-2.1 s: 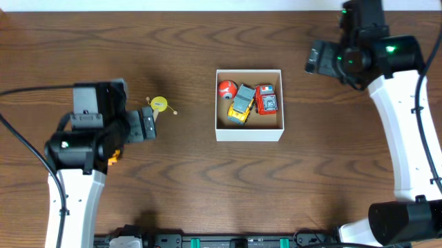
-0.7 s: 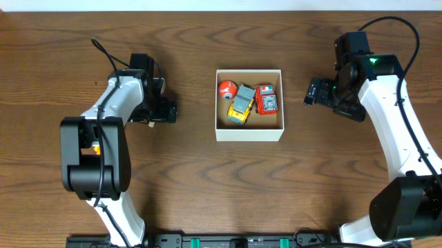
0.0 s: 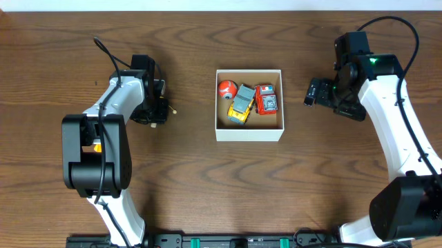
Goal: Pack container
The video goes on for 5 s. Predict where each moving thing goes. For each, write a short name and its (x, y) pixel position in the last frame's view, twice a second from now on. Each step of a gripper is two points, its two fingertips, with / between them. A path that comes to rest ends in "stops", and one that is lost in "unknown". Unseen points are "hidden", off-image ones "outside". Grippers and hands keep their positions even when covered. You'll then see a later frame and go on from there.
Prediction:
yellow rattle drum toy: (159, 107) (159, 107) (165, 88) (201, 79) (209, 78) (209, 78) (209, 78) (228, 95) (246, 112) (251, 133) (251, 137)
white cardboard box: (249, 105) (249, 105) (249, 105) (249, 105) (249, 105) (247, 105) (229, 105) (229, 105) (229, 105) (231, 113) (231, 115)
red ball: (227, 89) (227, 89) (227, 89) (227, 89) (227, 89) (226, 90) (212, 87) (212, 87) (212, 87) hidden (212, 99)
yellow and grey toy truck: (241, 104) (241, 104) (241, 104) (241, 104) (241, 104) (240, 104) (224, 103) hidden hidden hidden (227, 114)
red toy fire truck: (266, 99) (266, 99) (266, 99) (266, 99) (266, 99) (264, 99) (249, 101) hidden hidden (251, 109) (251, 109)
robot's left gripper: (152, 120)/(161, 120) (154, 120)/(159, 120) (155, 106)/(158, 107) (196, 91)/(199, 93) (197, 91)/(200, 93) (197, 91)/(200, 93) (197, 91)/(200, 93) (206, 89)/(209, 91) (235, 120)/(236, 122) (226, 111)/(244, 136) (148, 83)/(186, 96)
robot's right gripper: (310, 102)/(344, 113) (310, 102)/(344, 113) (313, 96)/(347, 108) (333, 98)/(333, 98) (307, 108)/(307, 108) (277, 103)/(277, 103) (266, 104)/(266, 104) (309, 101)/(309, 102) (312, 102)/(312, 103) stops

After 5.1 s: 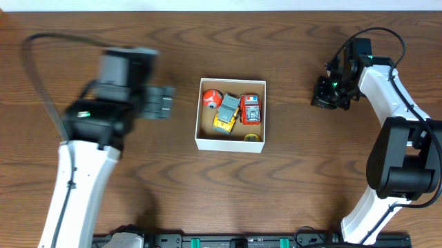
orange toy dinosaur: hidden (106, 140) (109, 140) (115, 134) (128, 100) (194, 97) (233, 119) (224, 131) (223, 131) (225, 133) (227, 136)
robot's left gripper: (115, 91)/(155, 96) (84, 135)/(119, 126) (98, 142)/(130, 135) (112, 141)/(118, 140) (123, 116)/(124, 115) (211, 88)/(212, 89) (235, 121)/(235, 123) (222, 123)/(229, 135) (224, 107)/(235, 126) (228, 92)/(233, 99) (218, 121)/(221, 123)

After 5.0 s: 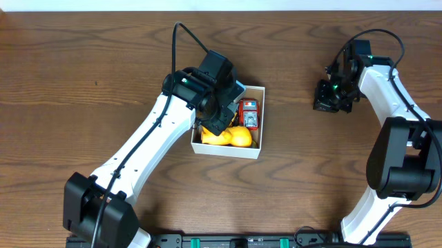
robot's left gripper: (218, 121)/(221, 123) (220, 135)/(221, 135) (220, 144)/(220, 144) (221, 138)/(222, 138) (190, 105)/(221, 123) (126, 69)/(163, 71) (103, 85)/(143, 82) (114, 136)/(154, 135) (111, 142)/(152, 141) stops
robot's right gripper: (314, 107)/(315, 107) (314, 107)/(315, 107) (314, 107)/(315, 107) (314, 107)/(315, 107) (317, 106)/(319, 107) (304, 47)/(340, 48) (316, 68)/(355, 70) (322, 138)/(362, 141) (323, 153)/(362, 156) (324, 155)/(363, 158) (337, 156)/(378, 160)

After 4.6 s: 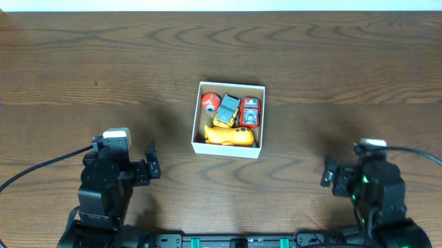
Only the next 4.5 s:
robot's left gripper: (111, 143)/(152, 141) (111, 143)/(152, 141) (111, 143)/(152, 141) (111, 143)/(152, 141) (111, 143)/(152, 141) (98, 168)/(138, 161) (102, 145)/(140, 138) (106, 143)/(143, 137) stops
robot's right gripper: (328, 157)/(367, 162) (334, 146)/(375, 149) (319, 139)/(358, 136) stops

